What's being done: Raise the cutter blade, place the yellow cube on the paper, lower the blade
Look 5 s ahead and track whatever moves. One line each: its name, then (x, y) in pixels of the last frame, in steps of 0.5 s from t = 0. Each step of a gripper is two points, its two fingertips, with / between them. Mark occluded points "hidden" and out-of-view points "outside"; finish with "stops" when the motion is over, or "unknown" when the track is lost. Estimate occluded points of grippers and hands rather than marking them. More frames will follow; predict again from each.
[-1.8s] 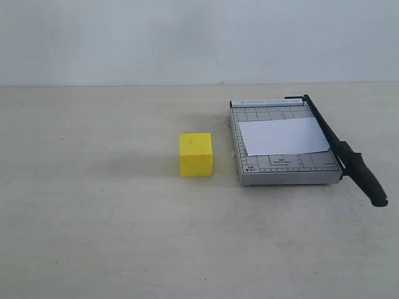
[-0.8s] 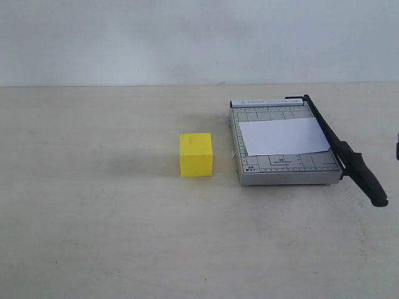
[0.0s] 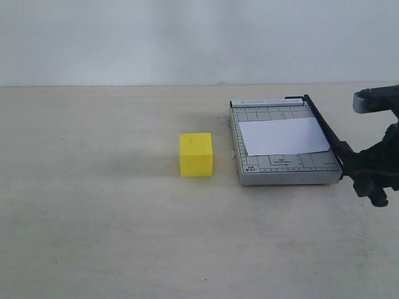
black cutter blade with handle: (347, 153) (350, 144) (357, 124) (358, 117) (359, 110) (360, 105) stops
robot's right gripper: (363, 188)/(397, 182) (364, 197)/(380, 194) (377, 141)/(392, 140) (368, 83)/outside outside outside outside outside stops

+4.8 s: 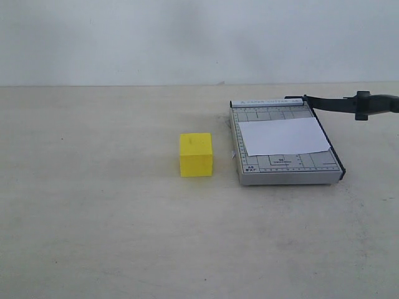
white paper sheet: (284, 136) (284, 136) (284, 136) (284, 136) (284, 136) (285, 136) (286, 133) (298, 136) (308, 141) (310, 143) (310, 144)
robot's left gripper: outside (86, 72)/(89, 73) (224, 71)/(227, 72) (259, 113)/(261, 114) (280, 119)/(282, 120) (275, 134)/(277, 136) (273, 137)/(274, 139) (286, 139)/(287, 140) (300, 149)/(302, 150) (301, 147)/(303, 148) (291, 128)/(317, 150)

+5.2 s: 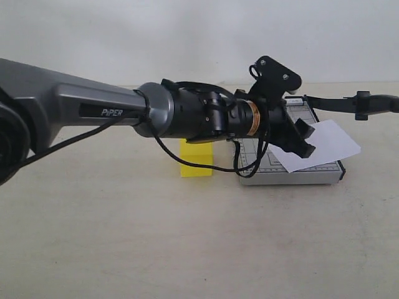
yellow cube: (196, 154) (196, 154) (196, 154) (196, 154) (196, 154) (198, 153) (198, 153) (198, 153) (201, 148) (208, 136) (215, 124)
robot's left gripper: (293, 109)/(320, 130) (236, 80)/(267, 95) (178, 113)/(225, 119) (188, 128)/(232, 128) (176, 134)/(219, 135) (188, 135)/(230, 135) (189, 133)/(231, 135) (188, 138)/(230, 141) (185, 142)/(226, 146) (190, 147)/(226, 151) (212, 116)/(246, 123)

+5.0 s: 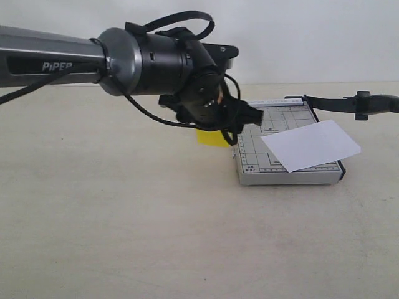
yellow cube: (215, 124) (295, 122) (303, 126) (299, 133) (293, 127) (295, 123) (293, 130) (294, 135) stops
robot's left gripper: (212, 116)/(246, 123) (300, 99)/(337, 118) (301, 111)/(335, 132) (290, 116)/(321, 136) (290, 111)/(322, 130) (294, 107)/(326, 126) (289, 112)/(324, 130) (289, 108)/(328, 128) (286, 69)/(290, 71) (243, 70)/(246, 71) (132, 174)/(135, 176)

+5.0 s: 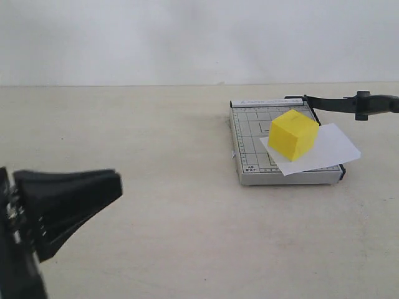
robot's left gripper: (132, 174)/(135, 176) (54, 239)/(56, 242) (54, 259)/(56, 263) (52, 250)/(54, 255) (47, 244)/(49, 249) outside outside outside stops

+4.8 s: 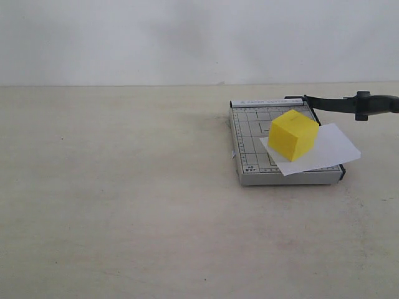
white paper sheet: (310, 149) (310, 149) (310, 149) (310, 149) (310, 149) (310, 149) (302, 150) stops
black cutter blade with handle: (360, 105) (360, 105) (360, 105) (360, 105) (360, 105) (357, 124) (347, 154) (346, 155) stops
robot's right gripper: outside outside (392, 88)/outside (390, 104)/outside (395, 110)/outside (392, 150)/outside (378, 212)/(392, 210) (374, 219)/(387, 218) (357, 189)/(398, 181) (357, 95)/(368, 92) outside

